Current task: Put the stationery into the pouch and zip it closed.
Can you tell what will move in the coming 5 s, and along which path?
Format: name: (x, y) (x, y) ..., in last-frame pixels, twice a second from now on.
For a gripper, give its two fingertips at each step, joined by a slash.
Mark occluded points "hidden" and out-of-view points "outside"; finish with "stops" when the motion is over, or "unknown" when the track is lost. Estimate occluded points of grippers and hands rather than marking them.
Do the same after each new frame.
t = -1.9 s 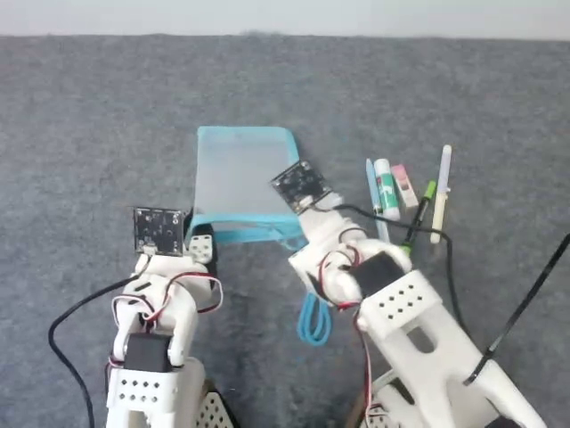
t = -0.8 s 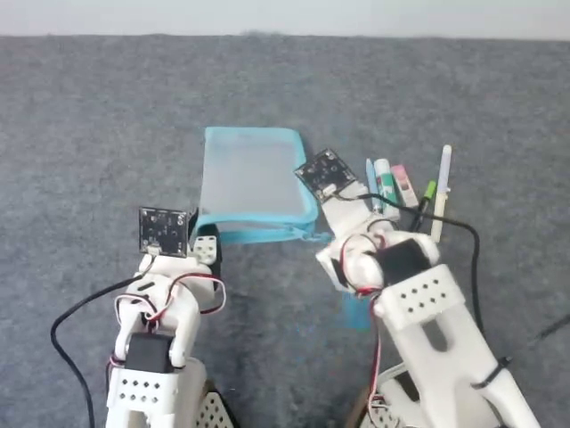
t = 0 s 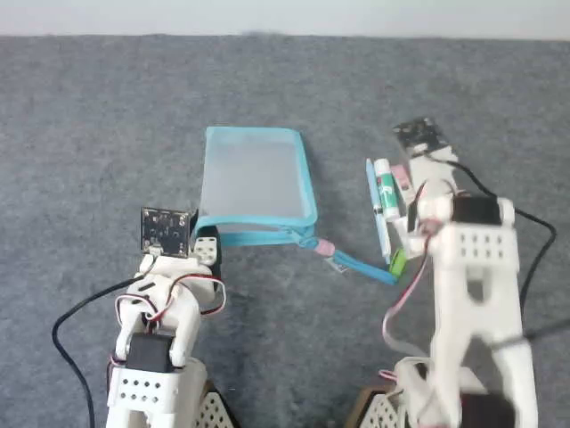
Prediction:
blue mesh zipper pouch: (256, 185) (256, 185) (256, 185) (256, 185) (256, 185) (256, 185) (256, 185) (264, 182) (271, 179) (279, 182) (277, 188)
lavender and cream pen: (441, 194) hidden (425, 193) (438, 186) (335, 207) (287, 267) (300, 246) hidden hidden (236, 178) (252, 173)
left gripper: (196, 214)/(205, 225) (197, 214)/(206, 226) (197, 214)/(206, 226) (198, 215)/(207, 226) (198, 215)/(207, 226) (198, 215)/(207, 226) (199, 215)/(208, 226) (209, 216)/(218, 227) (219, 217)/(228, 228) (228, 218)/(237, 229) (218, 217)/(227, 228)
right gripper: (411, 205)/(431, 200) (422, 197)/(444, 194) (421, 197)/(431, 195) (436, 187)/(445, 185) (363, 254)/(374, 248) (336, 303)/(343, 294) (335, 274)/(343, 265) (300, 250)/(310, 240) (266, 226)/(278, 216) (262, 218)/(277, 208) (365, 216)/(384, 208)

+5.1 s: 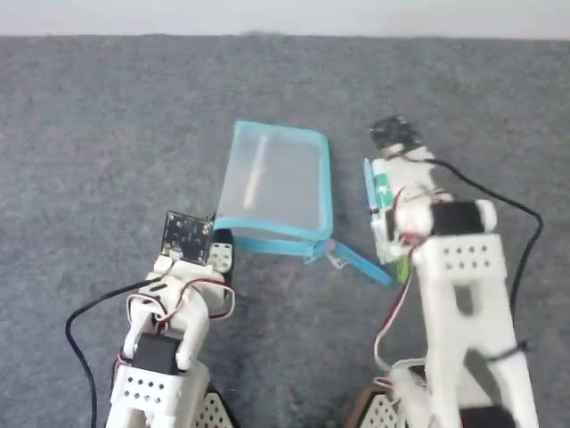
blue mesh zipper pouch: (276, 189) (276, 189) (276, 189) (276, 189) (276, 189) (276, 189) (276, 189) (267, 183) stops
lavender and cream pen: (256, 171) (256, 171) (256, 171) (256, 171) (256, 171) (256, 171) (256, 173) (240, 169) (232, 167) stops
green and black pen: (408, 230) (408, 230) (402, 231) (396, 231) (372, 244) (322, 275) (307, 277) (301, 236) (286, 203) (265, 181) (248, 163)
right gripper: (389, 214)/(409, 208) (391, 217)/(413, 212) (391, 225)/(408, 220) (390, 232)/(403, 228) (375, 253)/(385, 248) (339, 293)/(346, 285) (315, 288)/(322, 280) (300, 240)/(307, 232) (308, 206)/(319, 200) (332, 187)/(346, 181) (356, 173)/(373, 167)

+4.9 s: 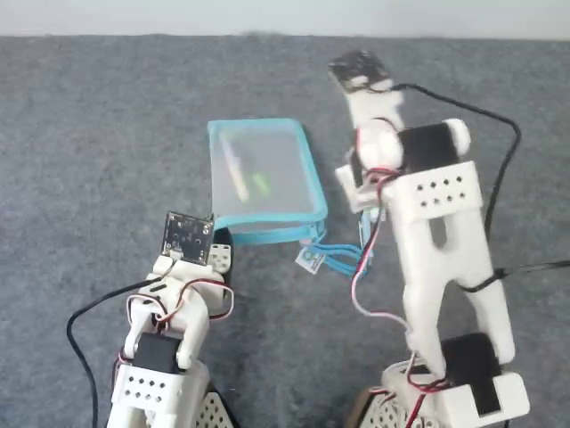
blue mesh zipper pouch: (265, 181) (265, 181) (265, 181) (265, 181) (265, 181) (265, 181) (265, 181) (265, 181) (258, 177) stops
pink eraser: hidden hidden hidden hidden hidden hidden (307, 250) (295, 244) hidden (275, 206) (272, 209)
right gripper: (352, 172)/(369, 167) (373, 175)/(392, 170) (386, 180)/(405, 175) (379, 185)/(398, 180) (382, 187)/(398, 183) (392, 192)/(406, 186) (322, 252)/(336, 241) (291, 252)/(304, 240) (275, 217)/(289, 208) (274, 203)/(295, 193) (275, 200)/(297, 189)

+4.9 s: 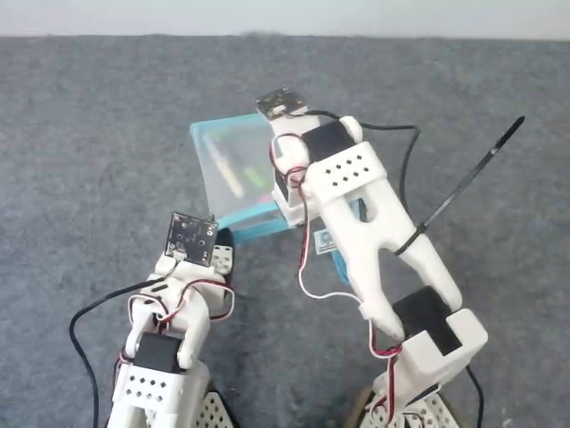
blue mesh zipper pouch: (255, 175) (260, 180) (277, 187) (261, 189) (258, 187) (259, 187) (259, 187) (259, 187) (261, 187) (273, 188) (280, 189)
lavender and cream pen: (224, 166) (228, 168) (249, 173) (243, 171) (244, 170) (247, 169) (247, 169) (247, 169) (248, 169) (256, 169) (263, 169)
green and black pen: (239, 160) (244, 161) (275, 166) (274, 170) (273, 170) (274, 169) (274, 169) (274, 169) (276, 169) (283, 168) (289, 167)
pink eraser: (274, 209) (265, 210) (279, 190) (268, 179) (265, 175) (267, 175) (267, 175) (267, 175) (268, 174) (273, 173) hidden
green and white glue stick: hidden hidden hidden hidden hidden (377, 191) (387, 195) (369, 207) (309, 254) (294, 266) (304, 235)
left gripper: (216, 218)/(227, 227) (216, 218)/(225, 229) (237, 229)/(245, 239) (204, 224)/(212, 233) (195, 220)/(205, 229) (197, 219)/(207, 229) (197, 219)/(207, 229) (197, 219)/(207, 229) (201, 220)/(211, 230) (221, 223)/(231, 233) (232, 226)/(243, 238)
right gripper: (275, 204)/(297, 193) (273, 181)/(295, 170) (324, 210)/(345, 202) (347, 219)/(368, 212) (351, 198)/(373, 191) (362, 189)/(385, 184) (378, 188)/(395, 184) (364, 213)/(379, 206) (315, 271)/(327, 259) (299, 279)/(310, 267) (295, 239)/(308, 228)

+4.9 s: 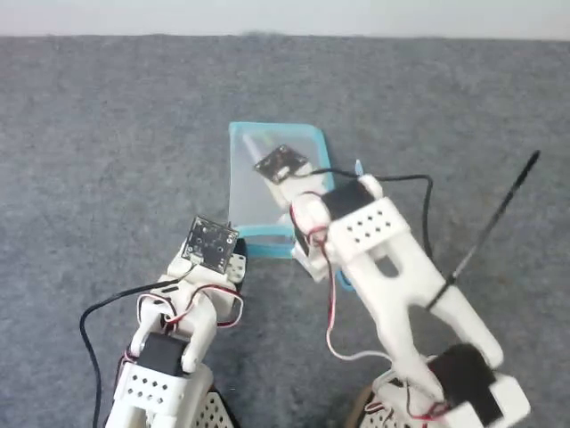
blue mesh zipper pouch: (281, 190) (274, 186) (267, 182) (270, 179) (266, 180) (266, 185) (263, 187) (259, 187) (259, 185) (262, 185) (264, 185)
lavender and cream pen: (265, 169) (257, 168) (249, 167) (252, 165) stops
green and black pen: (291, 168) (282, 165) (273, 163) (276, 161) (275, 162) (278, 164) stops
green and white glue stick: (304, 235) hidden hidden hidden (293, 202) (278, 218) (263, 197) (250, 181) (244, 172) (243, 167) (243, 166)
left gripper: (231, 226)/(241, 238) (237, 228)/(247, 240) (243, 230)/(253, 242) (247, 231)/(257, 243) (243, 229)/(254, 241) (220, 223)/(230, 233) (207, 221)/(216, 230) (200, 220)/(208, 230) (204, 222)/(213, 232) (213, 224)/(222, 234) (216, 225)/(225, 235)
right gripper: (297, 242)/(309, 231) (290, 227)/(305, 216) (282, 213)/(300, 202) (284, 200)/(305, 190) (292, 218)/(312, 207) (316, 212)/(335, 202) (321, 210)/(339, 200) (323, 209)/(341, 199) (316, 216)/(334, 205) (303, 229)/(320, 218) (284, 244)/(299, 232)

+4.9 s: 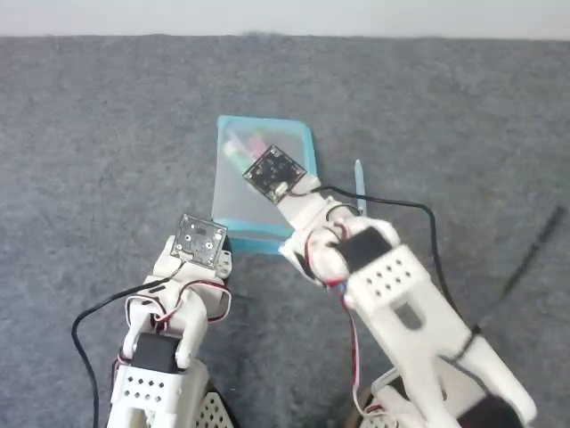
blue mesh zipper pouch: (265, 185) (264, 185) (264, 185) (264, 185) (267, 186) (276, 196) (273, 204) (266, 202) (259, 199) stops
lavender and cream pen: (254, 165) (254, 165) (253, 164) (253, 164) (254, 168) (266, 176) (263, 180) (258, 178) (254, 177) stops
green and black pen: (280, 166) (280, 166) (280, 166) (280, 166) hidden (290, 180) (286, 188) (281, 188) (277, 187) stops
pink eraser: (262, 155) (262, 155) (262, 154) (263, 153) (265, 156) (275, 165) (272, 172) (268, 170) (264, 169) stops
green and white glue stick: (243, 166) (243, 166) (243, 165) (243, 165) (246, 167) (257, 176) (253, 183) (247, 179) (241, 175) stops
left gripper: (216, 225)/(225, 235) (216, 225)/(226, 236) (216, 225)/(226, 236) (216, 225)/(226, 236) (217, 223)/(229, 235) (213, 218)/(248, 237) (216, 227)/(230, 244) (208, 225)/(220, 240) (199, 222)/(210, 236) (197, 221)/(209, 236) (194, 219)/(208, 236)
right gripper: (285, 244)/(301, 232) (280, 244)/(293, 233) (274, 243)/(286, 234) (269, 243)/(278, 235) (282, 228)/(290, 221) (293, 238)/(301, 231) (280, 252)/(289, 244) (313, 235)/(327, 227) (347, 218)/(365, 210) (348, 220)/(366, 213) (349, 221)/(365, 216)

